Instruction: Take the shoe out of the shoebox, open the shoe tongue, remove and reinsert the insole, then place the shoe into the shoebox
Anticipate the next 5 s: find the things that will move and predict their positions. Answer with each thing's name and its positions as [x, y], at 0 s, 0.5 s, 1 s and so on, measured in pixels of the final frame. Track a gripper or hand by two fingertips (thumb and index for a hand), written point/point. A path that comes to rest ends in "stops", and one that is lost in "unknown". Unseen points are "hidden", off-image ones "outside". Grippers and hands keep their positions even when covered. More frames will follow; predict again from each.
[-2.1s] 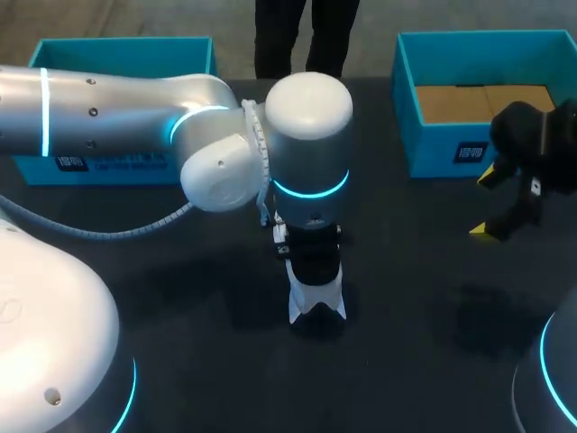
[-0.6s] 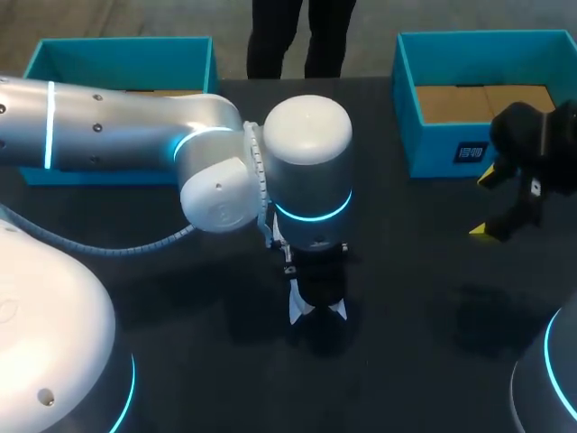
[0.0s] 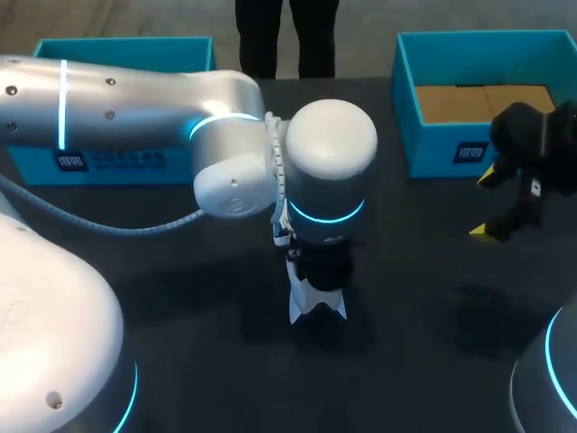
robot's left gripper: [316, 267]/[315, 267] [311, 245]/[310, 245] [325, 244]/[291, 252] [328, 242]/[282, 252] [327, 216]/[281, 226] [324, 188]/[281, 198] [309, 191]/[288, 196] [315, 215]/[295, 219] [319, 224]/[296, 227] [322, 237]/[300, 240] [312, 220]/[289, 228]

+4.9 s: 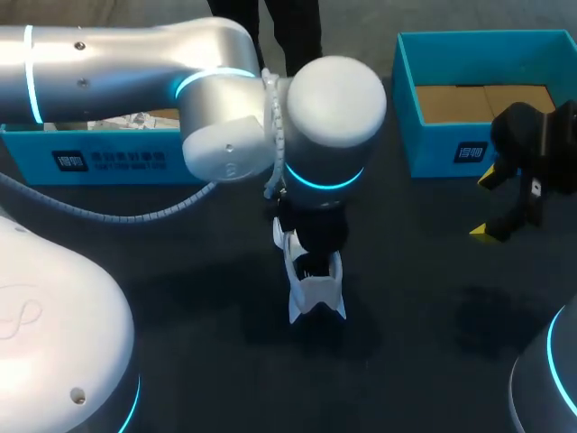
beige and white sneaker: [308, 258] [308, 258] [308, 258] [308, 258] [308, 258] [308, 258] [308, 258] [309, 256] [306, 236] [299, 184] [288, 154]
robot's left gripper: [315, 223]/[292, 228] [306, 219]/[288, 233] [289, 218]/[271, 260] [282, 216]/[271, 260] [302, 247]/[303, 293] [321, 274]/[326, 321] [316, 291]/[321, 333] [321, 311]/[322, 321] [308, 294]/[309, 303] [304, 235]/[305, 243] [294, 206]/[295, 215]

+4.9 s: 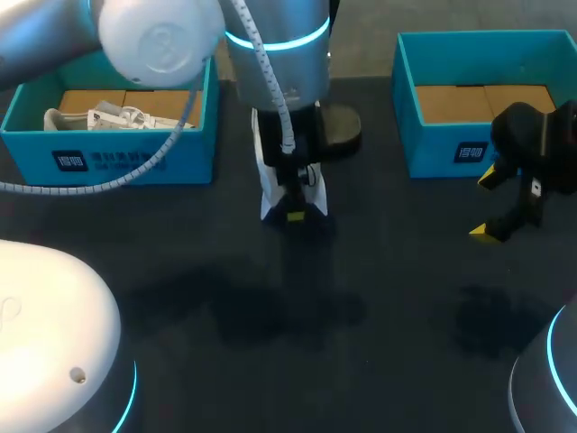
beige and white sneaker: [288, 154] [288, 152] [260, 121] [207, 96] [148, 75] [85, 63] [43, 48] [38, 33] [51, 30] [59, 27] [65, 27]
robot's left gripper: [295, 208]/[296, 217] [294, 206]/[295, 215] [255, 178]/[254, 186] [194, 143]/[192, 150] [126, 128]/[124, 135] [62, 114]/[59, 120] [20, 96]/[19, 102] [26, 82]/[24, 88] [25, 71]/[22, 76] [23, 68]/[19, 73] [1, 58]/outside

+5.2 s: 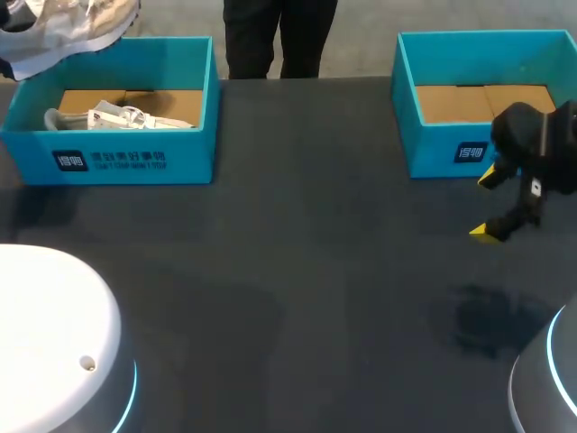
beige and white sneaker: [68, 27] [74, 28] [80, 29] [87, 31] [89, 35] [94, 44] [105, 64] [112, 74] [113, 74] [108, 66] [106, 57]
robot's left gripper: outside outside [8, 36]/outside [11, 36]/[2, 36] [11, 36]/[2, 36] [22, 51]/[13, 50] [36, 71]/[27, 70] [45, 79]/[36, 79] [47, 81]/[38, 81] [40, 71]/[31, 70] [35, 61]/[26, 61]

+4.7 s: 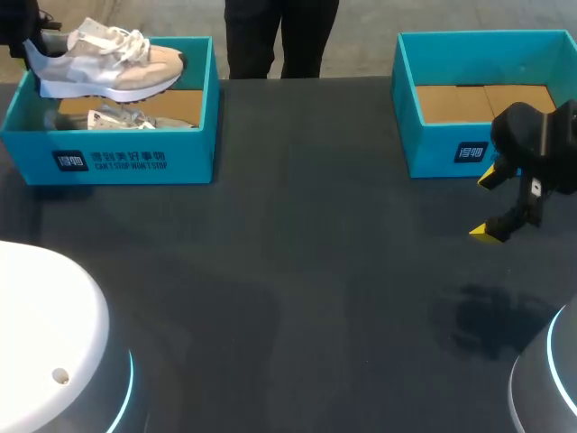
beige and white sneaker: [105, 62] [107, 54] [111, 51] [120, 57] [128, 70] [133, 81] [135, 87] stops
robot's left gripper: [37, 67]/[28, 67] [34, 58]/[25, 57] [43, 54]/[34, 53] [53, 61]/[45, 61] [64, 72]/[56, 71] [72, 81]/[64, 81] [77, 91]/[69, 91] [82, 96]/[68, 95] [93, 85]/[54, 84] [84, 71]/[44, 68] [72, 72]/[30, 71]

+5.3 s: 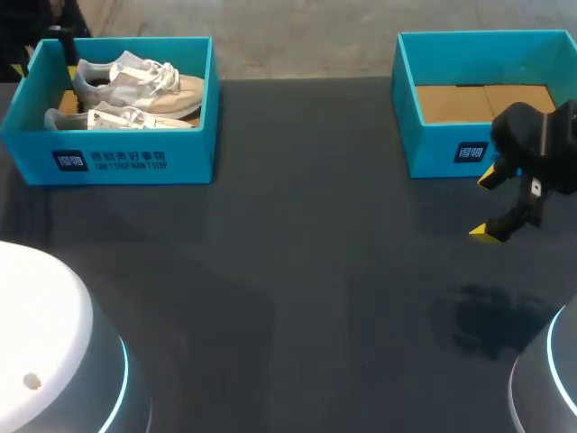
white sneaker with black logo: [120, 136] [120, 136] [120, 136] [120, 136] [120, 136] [120, 136] [121, 133] [121, 129] [115, 120] [102, 97] [91, 77]
human hand: outside [145, 27]/[155, 35] [120, 26]/[128, 35] [121, 28]/[131, 36] [122, 31]/[134, 37] [123, 32]/[136, 38] [126, 28]/[136, 36] stops
robot's left gripper: [70, 76]/[27, 75] [68, 86]/[25, 81] [62, 106]/[32, 99] [60, 119]/[34, 115] [61, 126]/[33, 123] [68, 134]/[39, 131] [66, 140]/[47, 138] [57, 139]/[51, 137] [50, 126]/[43, 125] [32, 99]/[26, 98] [18, 79]/[11, 77]

